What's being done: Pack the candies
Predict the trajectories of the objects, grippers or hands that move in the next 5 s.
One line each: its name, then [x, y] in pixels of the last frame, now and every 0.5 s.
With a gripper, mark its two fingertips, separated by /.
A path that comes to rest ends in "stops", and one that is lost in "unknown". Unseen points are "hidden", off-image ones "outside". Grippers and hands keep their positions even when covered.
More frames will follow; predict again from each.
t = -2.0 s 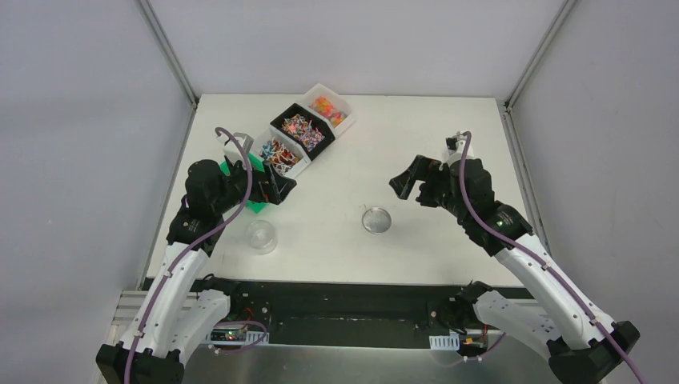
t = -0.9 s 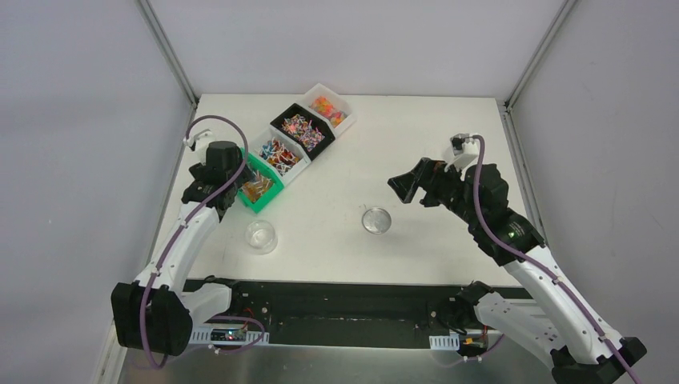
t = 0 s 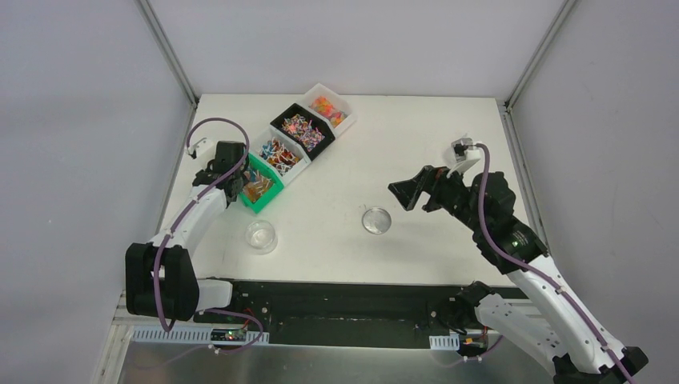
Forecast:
clear plastic scoop: [455, 159] hidden hidden hidden hidden hidden [388, 142] [349, 174] [336, 185] stops
robot's left gripper: [221, 190]/[233, 182] [227, 191]/[237, 184] [231, 187]/[247, 179] [253, 195]/[270, 191] [259, 195]/[275, 192] [260, 195]/[277, 192] [268, 180]/[285, 177] [283, 144]/[298, 139] [311, 167]/[322, 162] [316, 174]/[317, 173] [315, 169]/[316, 168]
robot's right gripper: [390, 184]/[415, 180] [394, 177]/[420, 178] [431, 170]/[458, 183] [441, 169]/[456, 177] [442, 174]/[452, 179] [443, 171]/[449, 173] [401, 165]/[407, 163] [379, 192]/[383, 186] [368, 194]/[372, 188] [364, 203]/[368, 194] [368, 203]/[386, 175]

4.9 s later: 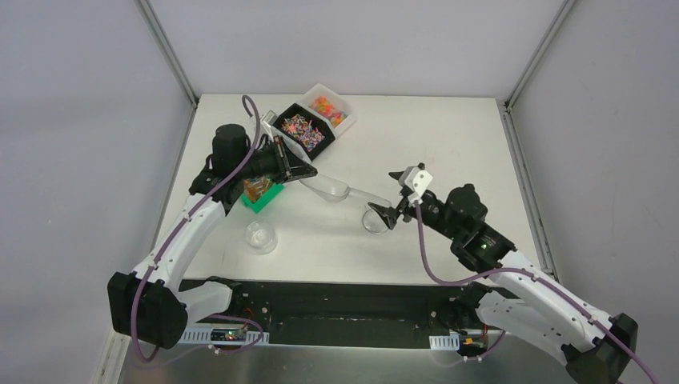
clear plastic scoop: [336, 190] [336, 190] [334, 188] [333, 189] [331, 189] [331, 190] [331, 190] [350, 179] [362, 173] [366, 173] [368, 173]
robot's left gripper: [316, 168]/[317, 168] [314, 169]/[314, 169] [312, 169]/[312, 169] [312, 173]/[312, 173] [309, 173]/[309, 172] [309, 173]/[308, 172] [311, 181]/[308, 173] [282, 187]/[295, 171] [238, 226]/[250, 213] [239, 238]/[247, 231] [250, 235]/[250, 235]
robot's right gripper: [368, 202]/[387, 175] [363, 202]/[377, 174] [361, 198]/[367, 180] [362, 191]/[365, 182] [358, 197]/[363, 179] [358, 199]/[363, 180] [360, 191]/[362, 184] [382, 182]/[386, 175] [388, 183]/[393, 176] stops

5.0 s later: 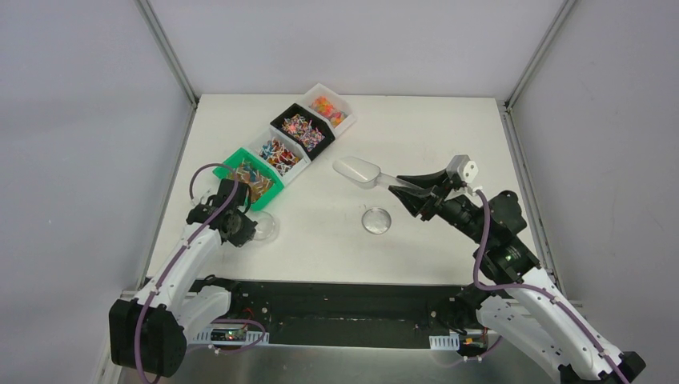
clear plastic scoop: [367, 174] [387, 163] [413, 162] [415, 162] [406, 159] [389, 154] hidden hidden hidden hidden hidden
clear round jar: [262, 228] [279, 203] [331, 174] [345, 178] [353, 181] stops
robot's left gripper: [249, 236]/[250, 235] [267, 208]/[267, 208] [316, 175]/[317, 175] [336, 179]/[338, 179] [318, 161]/[347, 161] [227, 138]/[255, 124] [209, 190]/[225, 171] [223, 197]/[236, 182] [228, 195]/[237, 184] [235, 195]/[240, 189] [238, 194]/[241, 189]
robot's right gripper: [391, 184]/[396, 177] [406, 174]/[412, 170] [425, 171]/[433, 169] [430, 171]/[438, 170] [422, 167]/[430, 165] [385, 150]/[392, 148] [319, 148]/[325, 143] [296, 151]/[301, 145] [289, 156]/[294, 150] [286, 159]/[290, 154] [286, 162]/[290, 157]

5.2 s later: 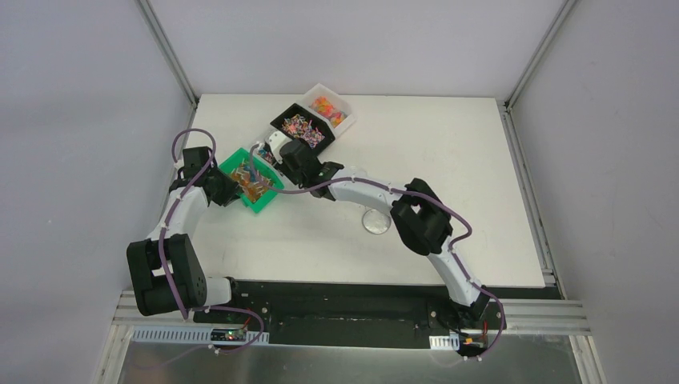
clear plastic scoop: hidden [274, 156] [275, 156] [278, 156] [290, 149] [314, 133] [348, 137] [361, 164] [367, 180] [362, 182] [357, 183]
robot's left gripper: [238, 194]/[241, 189] [237, 194]/[243, 187] [232, 194]/[246, 179] [234, 191]/[255, 172] [239, 188]/[261, 175] [245, 191]/[267, 180] stops
robot's right gripper: [289, 169]/[294, 164] [293, 174]/[298, 170] [294, 170]/[298, 166] [298, 170]/[303, 165] [304, 165]/[309, 160] [330, 153]/[336, 148] [366, 161]/[373, 155] [382, 186]/[387, 180] [386, 191]/[391, 185] stops

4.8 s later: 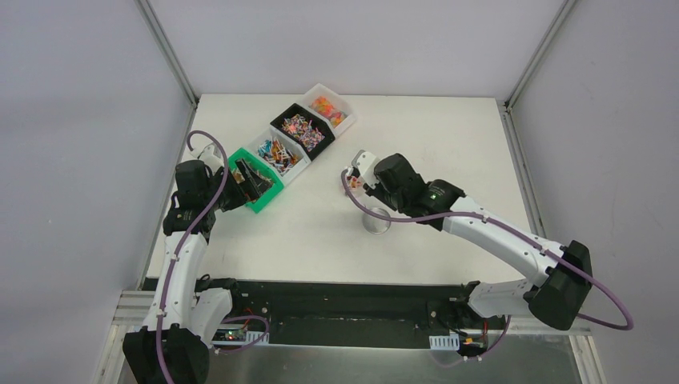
clear plastic scoop: [358, 182] [355, 184] [345, 179] [311, 188] [297, 194] [300, 178] [289, 167] [278, 164] hidden hidden hidden
robot's left gripper: [246, 193]/[269, 182] [247, 193]/[270, 182] [246, 192]/[268, 182] [257, 186]/[275, 175] [277, 184]/[287, 177] [264, 190]/[283, 177] [229, 192]/[250, 174] [230, 200]/[246, 184] [237, 200]/[247, 191] stops
robot's right gripper: [386, 191]/[391, 185] [387, 192]/[392, 185] [370, 185]/[375, 178] [332, 199]/[335, 191] [313, 198]/[316, 191] [311, 180]/[315, 173] [290, 158]/[295, 151] [281, 160]/[285, 154] [279, 161]/[283, 156] [279, 164]/[283, 159] [286, 169]/[290, 165]

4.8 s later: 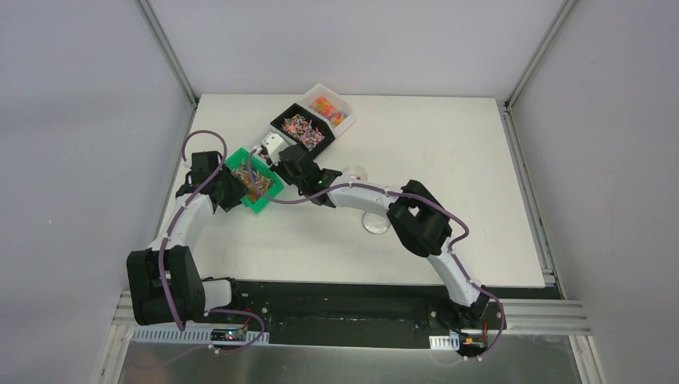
clear plastic scoop: hidden [279, 160] [281, 156] [288, 153] [308, 155] [336, 158] [360, 162] [370, 175] [370, 180] [359, 175] [321, 165]
robot's left gripper: [240, 199]/[248, 191] [239, 199]/[250, 188] [233, 196]/[251, 179] [231, 193]/[254, 175] [238, 186]/[262, 173] [247, 186]/[270, 178] [248, 187]/[271, 179] [248, 187]/[272, 179] [248, 187]/[271, 179] [242, 189]/[267, 179] [233, 206]/[252, 190]
robot's right gripper: [281, 166]/[286, 162] [289, 171]/[294, 167] [292, 170]/[298, 166] [298, 165]/[303, 161] [313, 162]/[319, 158] [350, 158]/[357, 153] [372, 180]/[378, 175] [381, 193]/[386, 187] [378, 193]/[383, 187] [370, 184]/[376, 178] [329, 166]/[334, 160]

